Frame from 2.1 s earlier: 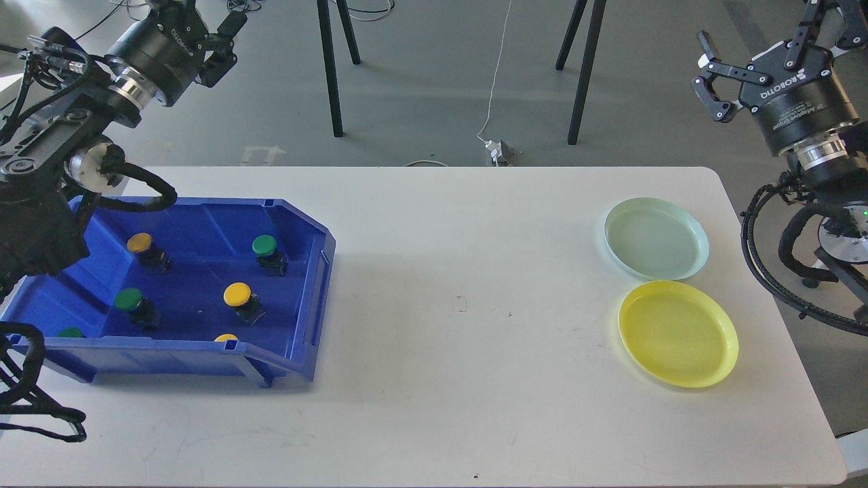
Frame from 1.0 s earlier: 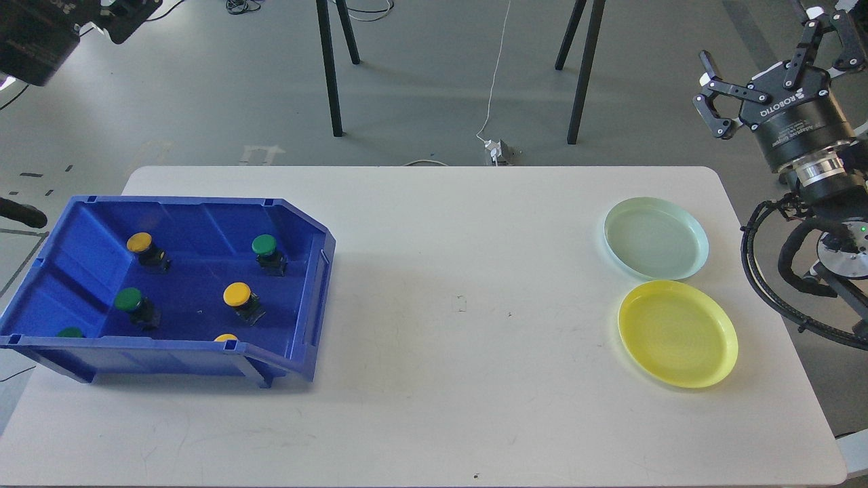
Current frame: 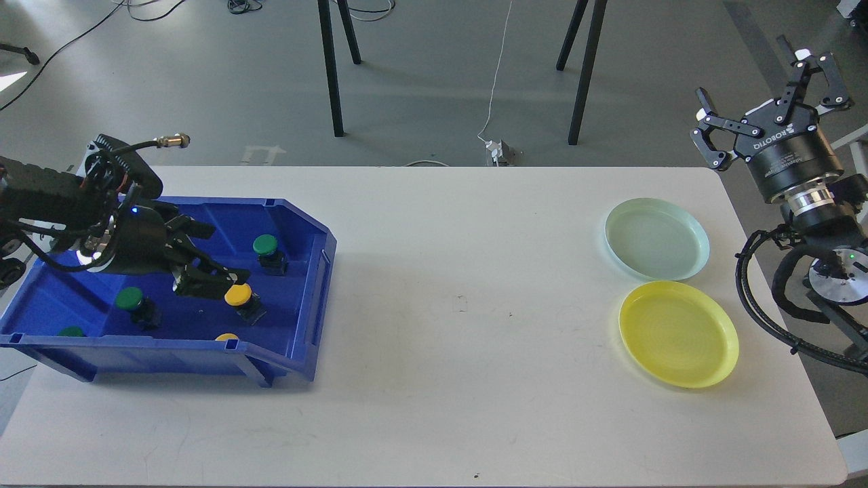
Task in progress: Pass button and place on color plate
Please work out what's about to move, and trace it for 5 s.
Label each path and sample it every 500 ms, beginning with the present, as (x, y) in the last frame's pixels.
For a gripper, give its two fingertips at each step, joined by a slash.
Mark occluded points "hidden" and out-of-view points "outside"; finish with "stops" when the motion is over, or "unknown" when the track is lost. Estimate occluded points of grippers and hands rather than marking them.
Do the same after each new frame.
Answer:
yellow push button: (244, 302) (244, 302) (245, 302) (245, 302) (245, 302) (239, 291) (219, 228) (282, 127) (392, 79) (424, 100) (424, 101)
robot's left gripper: (234, 270)/(199, 231) (255, 290)/(221, 255) (256, 303)/(221, 272) (254, 306)/(224, 281) (250, 300)/(234, 287) (248, 292)/(241, 287) (200, 227)/(192, 222) (264, 97)/(257, 97) (380, 66)/(378, 74) (408, 92)/(406, 101) (407, 93)/(405, 102)
robot's right gripper: (780, 39)/(704, 86) (766, 49)/(692, 94) (770, 60)/(697, 104) (773, 72)/(700, 115) (772, 79)/(700, 121) (771, 83)/(700, 125) (776, 86)/(705, 127) (781, 86)/(713, 131) (658, 85)/(615, 141) (542, 111)/(507, 161) (472, 88)/(444, 141)

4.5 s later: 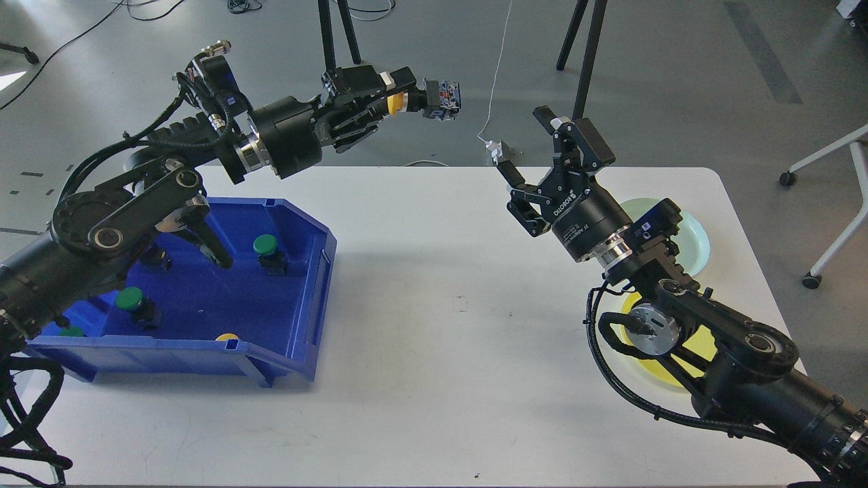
yellow push button: (425, 100) (424, 101) (423, 102) (423, 102) (422, 103) (502, 143) (605, 193) (704, 244) (722, 301) (694, 322) (683, 334)
robot's left gripper: (408, 92)/(406, 101) (407, 93)/(405, 102) (407, 94)/(405, 103) (406, 94)/(404, 103) (406, 92)/(403, 104) (404, 79)/(396, 119) (402, 76)/(396, 117) (396, 73)/(392, 117) (392, 71)/(390, 117) stops
robot's right gripper: (537, 111)/(503, 161) (465, 89)/(438, 142) (441, 72)/(418, 127) (432, 78)/(419, 107) (424, 89)/(422, 95) (422, 89)/(421, 93) (522, 103)/(520, 106) (720, 236)/(721, 240) (737, 290)/(736, 301) (713, 303)/(711, 323) (712, 302)/(708, 329)

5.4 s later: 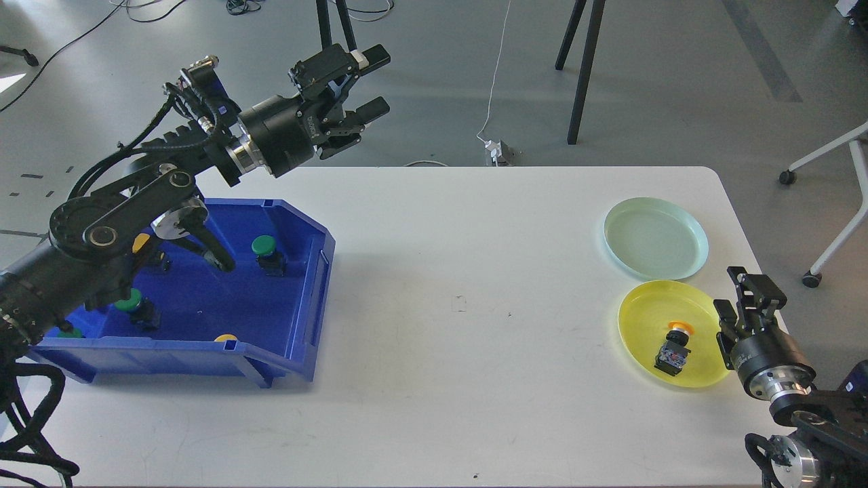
green push button: (137, 308) (137, 308) (137, 308) (137, 308) (137, 308) (137, 308) (138, 308) (139, 307) (146, 303) (150, 292) (151, 274)
robot's left gripper: (384, 65)/(383, 113) (176, 18)/(196, 76) (156, 106)/(121, 120) (126, 275)/(76, 250) (152, 289)/(104, 269) (152, 295)/(104, 276) (151, 310)/(103, 293) (147, 311)/(114, 299) (135, 309)/(128, 307) (150, 290)/(144, 288) (139, 281)/(132, 278)
robot's right gripper: (733, 272)/(718, 307) (711, 75)/(668, 126) (674, 9)/(614, 73) (677, 44)/(620, 103) (676, 54)/(620, 112) (676, 60)/(620, 117) (676, 64)/(621, 121) (675, 71)/(620, 127) (675, 77)/(621, 132) stops

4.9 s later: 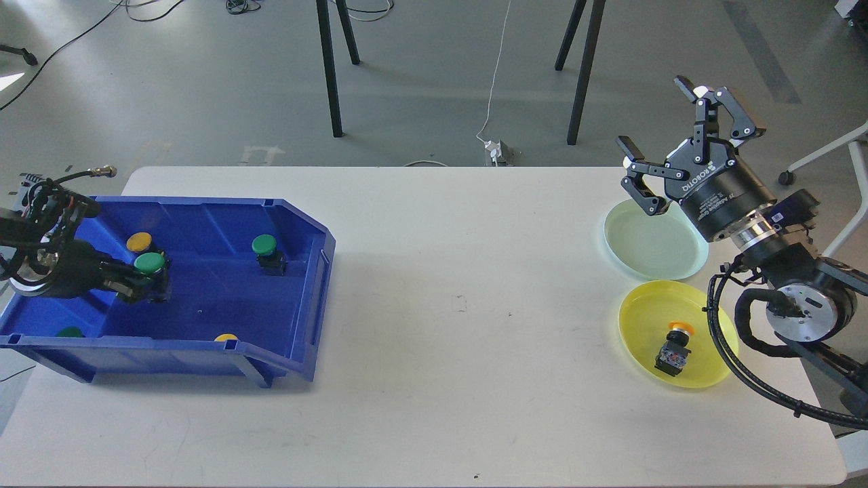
green push button: (152, 277) (146, 247) (188, 183) (309, 109) (358, 111) (406, 113) (426, 115) (426, 116) (424, 118) (418, 114) (416, 116)
robot's left gripper: (143, 282)/(137, 279) (128, 254)/(122, 252) (158, 190)/(152, 188) (321, 114)/(318, 116) (401, 110)/(399, 115) (408, 122)/(406, 127) stops
robot's right gripper: (677, 80)/(623, 134) (676, 84)/(623, 138) (676, 87)/(623, 141) (673, 85)/(620, 140) (548, 106)/(510, 164) (493, 99)/(454, 159) (474, 88)/(437, 149) (463, 92)/(427, 152) (449, 81)/(417, 134) (436, 93)/(416, 127) (411, 123)/(411, 123)

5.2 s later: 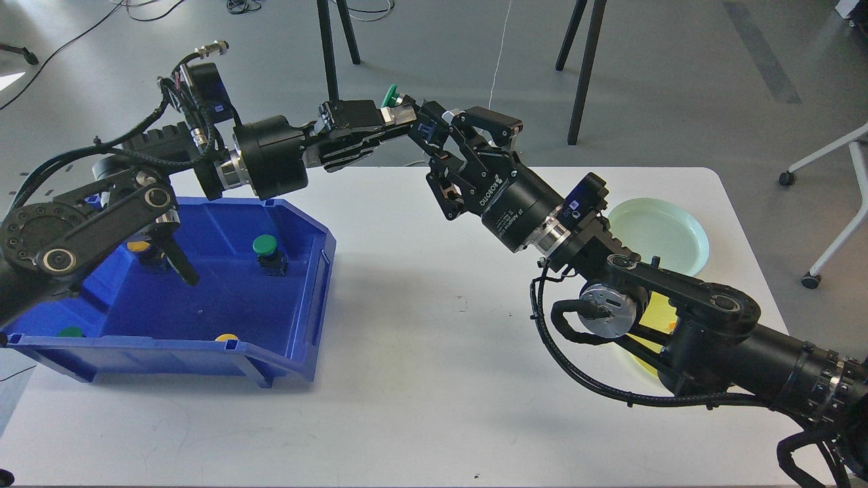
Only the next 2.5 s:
green push button: (416, 118) (495, 134) (638, 156) (717, 230) (685, 245) (665, 254)
robot's left gripper: (413, 121)/(407, 136) (404, 96)/(399, 127) (410, 115)/(405, 147) (409, 121)/(404, 153) (408, 121)/(403, 153) (396, 116)/(391, 149)
robot's right gripper: (413, 123)/(413, 123) (439, 121)/(439, 121) (644, 159)/(644, 160) (724, 233)/(727, 237) (693, 229)/(709, 243) (688, 211)/(709, 233)

